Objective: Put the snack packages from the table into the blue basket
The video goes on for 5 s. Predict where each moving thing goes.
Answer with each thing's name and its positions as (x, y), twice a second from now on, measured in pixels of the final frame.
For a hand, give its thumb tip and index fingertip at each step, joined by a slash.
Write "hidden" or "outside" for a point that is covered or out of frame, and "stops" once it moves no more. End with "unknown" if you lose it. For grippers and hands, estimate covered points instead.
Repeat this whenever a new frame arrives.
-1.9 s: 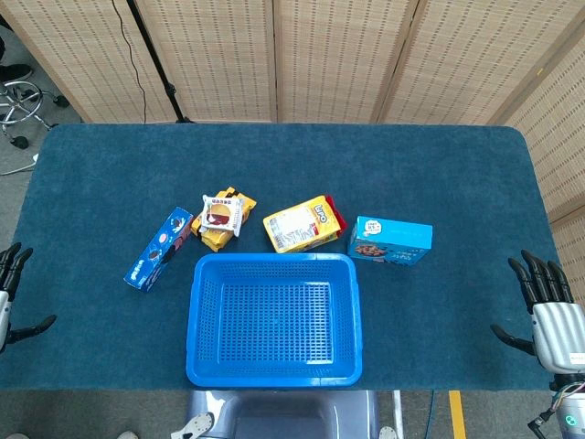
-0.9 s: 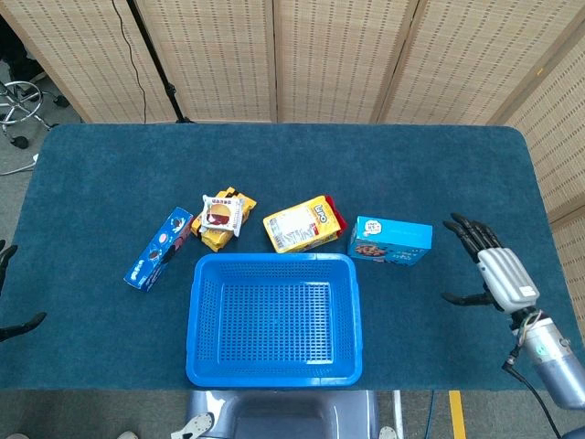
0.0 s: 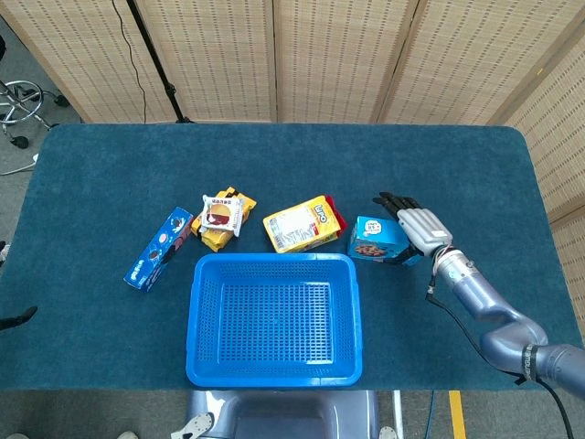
light blue cookie box: (390, 241) (388, 238) (369, 262) (311, 328) (279, 316) (259, 310) stops
long blue Oreo box: (159, 249) (159, 249) (159, 249) (159, 249) (159, 249) (159, 249) (159, 249) (159, 249) (160, 245) (159, 225) (214, 276)
left robot hand: (37, 307)/(5, 242) (43, 306)/(15, 241) (48, 306)/(22, 241) (46, 306)/(17, 241) (48, 304)/(21, 239) (67, 297)/(48, 232) (116, 288)/(111, 222) (153, 285)/(148, 224) (156, 272)/(152, 233) (153, 254)/(145, 217) (196, 299)/(203, 262)
right robot hand: (385, 262)/(373, 199) (380, 245)/(380, 209) (378, 282)/(377, 239) (330, 345)/(310, 307) (325, 343)/(296, 289) (365, 315)/(342, 251) (445, 287)/(446, 223) (454, 297)/(459, 232) stops

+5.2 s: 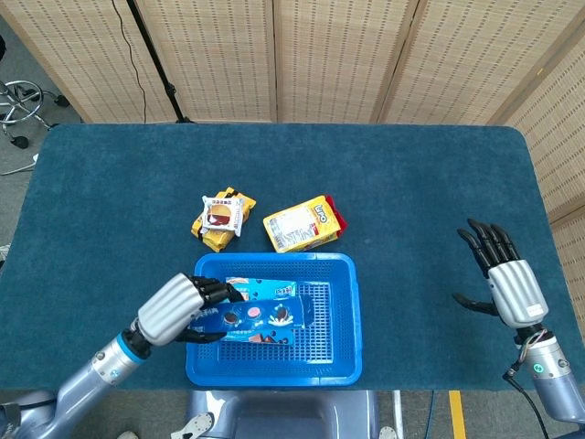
long blue Oreo box: (250, 316) (278, 350) stops
small white snack packet: (221, 214) (221, 214) (221, 214) (221, 214) (221, 214) (222, 214) (223, 212) (233, 217) (256, 259) (266, 303) (266, 303)
left robot hand: (226, 334)/(243, 298) (250, 363)/(274, 328) (239, 362)/(276, 302) (198, 278)/(211, 210) (197, 246)/(208, 183) (211, 238)/(226, 181) (220, 232)/(231, 184) (223, 231)/(234, 194) (243, 274)/(268, 227) (252, 304)/(279, 243) (217, 248)/(219, 183)

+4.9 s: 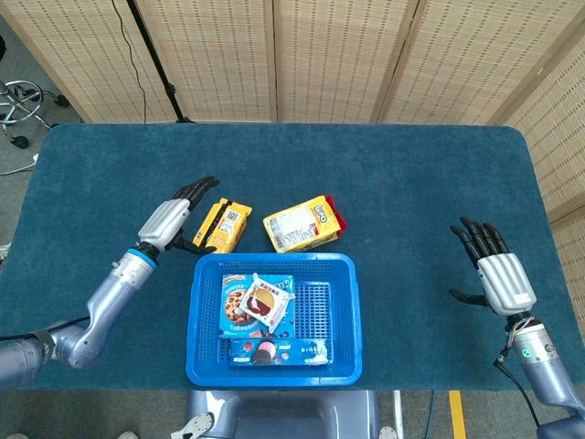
yellow snack pack with black stripe: (221, 229) (221, 229) (221, 228) (217, 223) (226, 223) (254, 259) (275, 331) (278, 346) stops
left robot hand: (216, 249)/(218, 182) (224, 243)/(220, 186) (231, 248)/(226, 195) (223, 240)/(216, 196) (231, 240)/(229, 202) (247, 278)/(262, 229) (251, 334)/(287, 277) (197, 294)/(216, 225) (125, 268)/(120, 195) (90, 270)/(73, 197) (78, 272)/(56, 202)
right robot hand: (449, 291)/(451, 227) (450, 291)/(452, 227) (450, 290)/(451, 226) (448, 292)/(449, 228) (446, 293)/(447, 229) (447, 292)/(448, 228) (450, 291)/(452, 226) (446, 290)/(445, 226) (421, 277)/(409, 216) (378, 254)/(353, 199) (340, 244)/(302, 194)

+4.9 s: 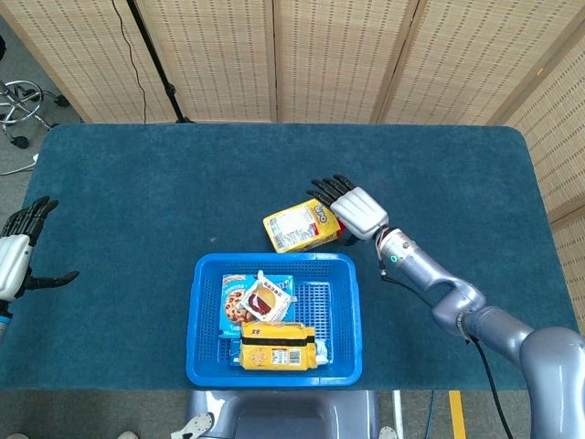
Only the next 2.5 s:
yellow and red Lipo bag: (304, 224) (304, 224) (303, 226) (304, 214) (318, 259) (299, 301)
right robot hand: (346, 243)/(307, 192) (319, 245)/(280, 201) (311, 245)/(283, 209) (321, 234)/(289, 193) (337, 282)/(301, 238) (317, 322)/(279, 283)

